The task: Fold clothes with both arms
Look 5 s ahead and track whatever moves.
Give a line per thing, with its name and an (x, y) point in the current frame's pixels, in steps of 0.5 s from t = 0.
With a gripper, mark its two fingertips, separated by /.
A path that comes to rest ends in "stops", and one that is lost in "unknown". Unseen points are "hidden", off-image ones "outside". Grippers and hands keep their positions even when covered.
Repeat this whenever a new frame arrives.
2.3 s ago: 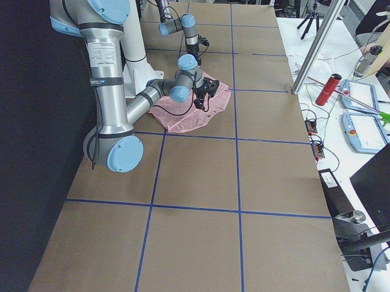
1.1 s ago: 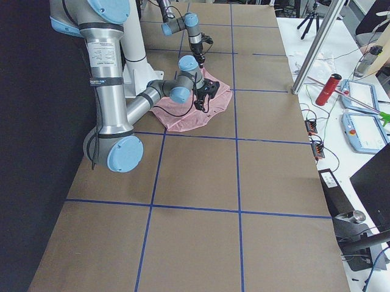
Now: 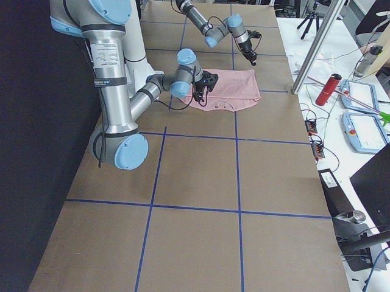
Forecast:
robot's left gripper: (254, 65)/(254, 65) (247, 58)/(249, 58) (246, 57)/(248, 58) (246, 58)/(248, 58) (246, 58)/(248, 58) (246, 57)/(248, 57) (246, 57)/(248, 57) (244, 55)/(245, 55) (220, 55)/(222, 55) (192, 65)/(195, 66) (184, 68)/(187, 70)
robot's right gripper: (210, 88)/(203, 101) (198, 81)/(190, 92) (190, 85)/(182, 94) (187, 89)/(179, 97) (185, 92)/(179, 99) (185, 94)/(179, 100) (183, 96)/(182, 98) (183, 94)/(183, 94) (183, 91)/(183, 91) stops

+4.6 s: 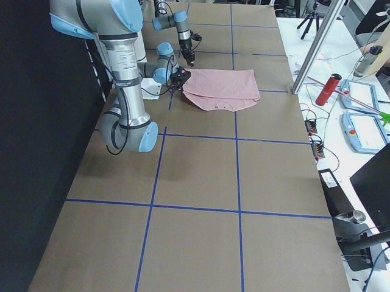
robot's left gripper: (191, 66)/(193, 67) (184, 68)/(187, 70) (183, 69)/(186, 70) (183, 69)/(185, 71) (182, 70)/(184, 71) (182, 70)/(182, 70) (178, 59)/(178, 59) (190, 52)/(190, 52) (217, 55)/(217, 55) (226, 60)/(226, 60) (233, 63)/(233, 63)
robot's right gripper: (182, 91)/(182, 91) (182, 91)/(182, 91) (182, 90)/(182, 90) (182, 90)/(182, 90) (182, 90)/(182, 90) (182, 91)/(182, 91) (178, 87)/(178, 87) (191, 78)/(191, 78) (220, 81)/(220, 81) (232, 86)/(232, 86) (240, 92)/(240, 92)

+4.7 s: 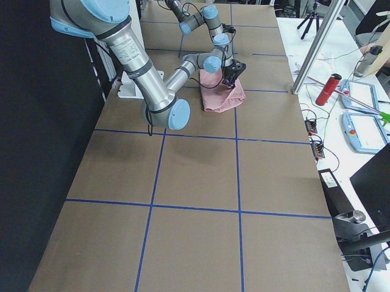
robot's left gripper: (227, 61)/(227, 61) (240, 62)/(241, 63) (242, 53)/(247, 57) (244, 28)/(244, 32) outside outside outside outside outside stops
robot's right gripper: (234, 88)/(234, 88) (250, 94)/(249, 96) (262, 98)/(257, 108) (275, 124)/(272, 139) (261, 161)/(264, 181) (234, 177)/(237, 198) (224, 180)/(226, 201) stops

